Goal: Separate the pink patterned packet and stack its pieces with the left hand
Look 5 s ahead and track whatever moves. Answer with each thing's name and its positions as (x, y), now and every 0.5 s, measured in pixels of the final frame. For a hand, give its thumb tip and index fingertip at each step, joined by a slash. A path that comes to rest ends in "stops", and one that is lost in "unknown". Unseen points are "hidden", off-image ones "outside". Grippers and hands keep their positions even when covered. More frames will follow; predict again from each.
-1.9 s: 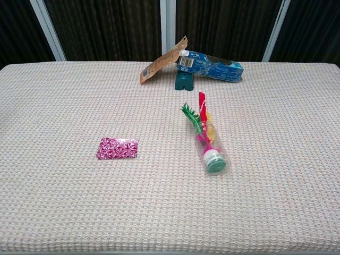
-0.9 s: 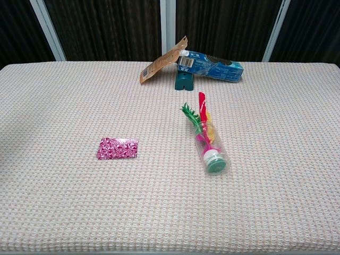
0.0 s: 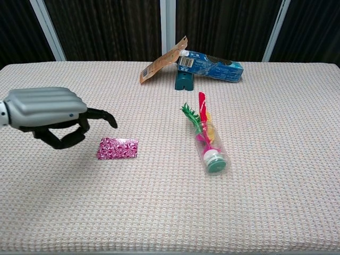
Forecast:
pink patterned card: (117, 148) (117, 148) (112, 149) (101, 150) (93, 151) (84, 152) (71, 153) (64, 153) stops
pink patterned card: (117, 149) (117, 149) (115, 149) (111, 150) (109, 150) (107, 150) (107, 150) (106, 150) (103, 146) (97, 135) (93, 129)
left robot hand: (84, 137)/(116, 127) (106, 149)/(134, 141) (92, 152)/(120, 145) (78, 155)/(107, 149) (83, 152)/(112, 144) (74, 159)/(104, 152) (54, 158)/(85, 150) (65, 159)/(96, 152) (79, 157)/(108, 151) (76, 145)/(103, 140) (86, 140)/(113, 127)

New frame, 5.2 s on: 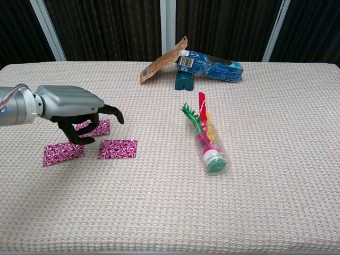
pink patterned card: (118, 149) (118, 149) (118, 149) (117, 150) (116, 150) (116, 150) (109, 144) (84, 129) (60, 139) (62, 146) (64, 151)
left robot hand: (94, 140)/(122, 123) (110, 157)/(139, 131) (109, 162)/(133, 137) (110, 163)/(133, 139) (112, 161)/(132, 139) (112, 161)/(130, 141) (106, 154)/(121, 135) (83, 139)/(94, 120) (60, 147)/(69, 128) (62, 154)/(69, 135) (66, 160)/(72, 140)

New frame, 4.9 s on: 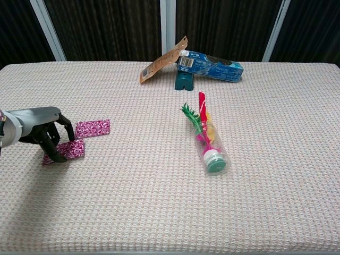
pink patterned card: (92, 129) (92, 129) (92, 129) (92, 129) (92, 129) (92, 129) (92, 129) (94, 126) (86, 120) (68, 134) (66, 147)
left robot hand: (66, 160)/(72, 140) (65, 160)/(73, 140) (66, 162)/(76, 140) (80, 140)/(88, 117) (91, 137)/(99, 116) (92, 140)/(100, 120) (92, 140)/(99, 121) (93, 135)/(99, 117) (86, 129)/(91, 110) (67, 145)/(73, 125) (65, 158)/(72, 137)

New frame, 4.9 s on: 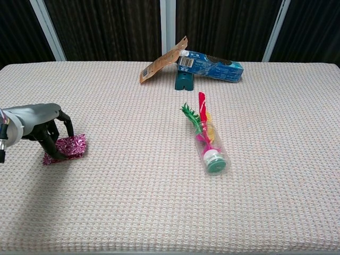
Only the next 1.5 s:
robot's left hand: (61, 146) (62, 150) (58, 150) (55, 148)

